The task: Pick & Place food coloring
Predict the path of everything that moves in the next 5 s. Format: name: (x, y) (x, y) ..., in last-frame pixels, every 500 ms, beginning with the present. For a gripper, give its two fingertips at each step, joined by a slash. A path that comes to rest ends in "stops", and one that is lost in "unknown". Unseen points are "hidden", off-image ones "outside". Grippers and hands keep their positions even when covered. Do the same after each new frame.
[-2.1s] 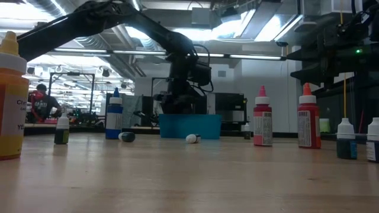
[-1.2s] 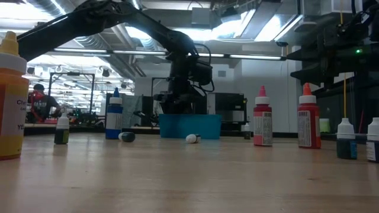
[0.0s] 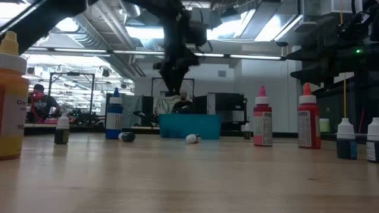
small green dropper bottle with white cap: (62, 130) (62, 130) (62, 130) (62, 130) (62, 130) (62, 130) (62, 130) (61, 130) (69, 117) (89, 87) (124, 50)
robot's left gripper: (172, 92)/(177, 92) (160, 52)/(164, 48) (150, 46)/(148, 39) (100, 84)/(94, 82) (73, 114)/(67, 116) (66, 126)/(60, 130) (65, 127)/(59, 130) (66, 128)/(62, 129) (63, 128)/(60, 129) (88, 90)/(87, 90) (125, 49)/(125, 48)

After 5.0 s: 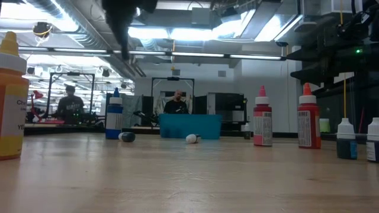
small green dropper bottle with white cap: (124, 50) (159, 60) (182, 93) hidden hidden hidden hidden hidden hidden hidden hidden
robot's left gripper: (125, 49)/(125, 48) (159, 61)/(160, 60) (181, 90)/(183, 90) (187, 113)/(189, 114) (182, 122)/(184, 122) (179, 122)/(181, 122) (175, 122)/(177, 122) (176, 122)/(177, 122) (176, 126)/(177, 126) (174, 123)/(177, 124) (178, 90)/(183, 89)

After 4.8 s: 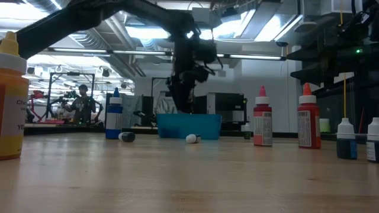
small dark red dropper bottle with white cap: (193, 138) (193, 138) (193, 138) (193, 138) (193, 138) (193, 138) (193, 138) (193, 138) (192, 139) (192, 128) (191, 110)
robot's left gripper: (178, 107)/(183, 108) (176, 71)/(180, 69) (163, 71)/(172, 68) (175, 72)/(190, 70) (176, 98)/(193, 100) (179, 126)/(198, 128) (163, 141)/(181, 145) (177, 139)/(195, 142) (181, 137)/(197, 140) (188, 138)/(204, 140) (192, 139)/(200, 140)

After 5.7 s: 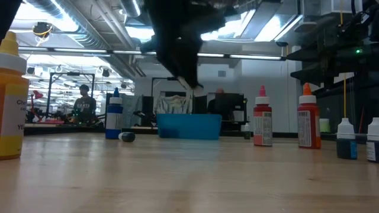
small dark red dropper bottle with white cap: (191, 85) (164, 64) (157, 67) (161, 80) (177, 88) (177, 105) (177, 115) hidden hidden hidden hidden
robot's left gripper: (189, 86)/(193, 86) (155, 59)/(156, 60) (154, 69)/(158, 68) (153, 85)/(157, 84) (180, 89)/(184, 87) (177, 106)/(180, 105) (174, 121)/(178, 120) (170, 125)/(174, 124) (169, 126)/(172, 126) (168, 127)/(174, 126) (168, 126)/(176, 125)

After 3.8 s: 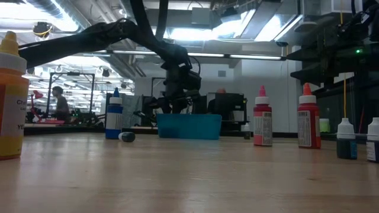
robot's left gripper: (169, 125)/(172, 125) (169, 126)/(173, 126) (167, 127)/(175, 126) (167, 126)/(175, 125) (167, 127)/(173, 126) (166, 128)/(171, 127) (165, 127)/(170, 126) (167, 126)/(170, 126) (169, 124)/(172, 123) (169, 124)/(171, 124) (169, 116)/(171, 115)

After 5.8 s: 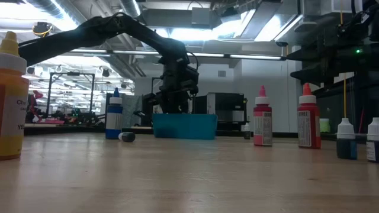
small dark red dropper bottle with white cap: hidden hidden (174, 82) (168, 41) hidden hidden hidden hidden hidden hidden hidden
robot's left gripper: (167, 119)/(169, 118) (168, 117)/(171, 116) (172, 89)/(174, 88) (173, 45)/(175, 43) outside outside outside outside outside outside outside
robot's right gripper: (288, 59)/(293, 76) (288, 59)/(293, 76) (288, 59)/(293, 76) (288, 59)/(293, 76) (288, 59)/(293, 76) (289, 54)/(292, 77) outside outside outside outside outside

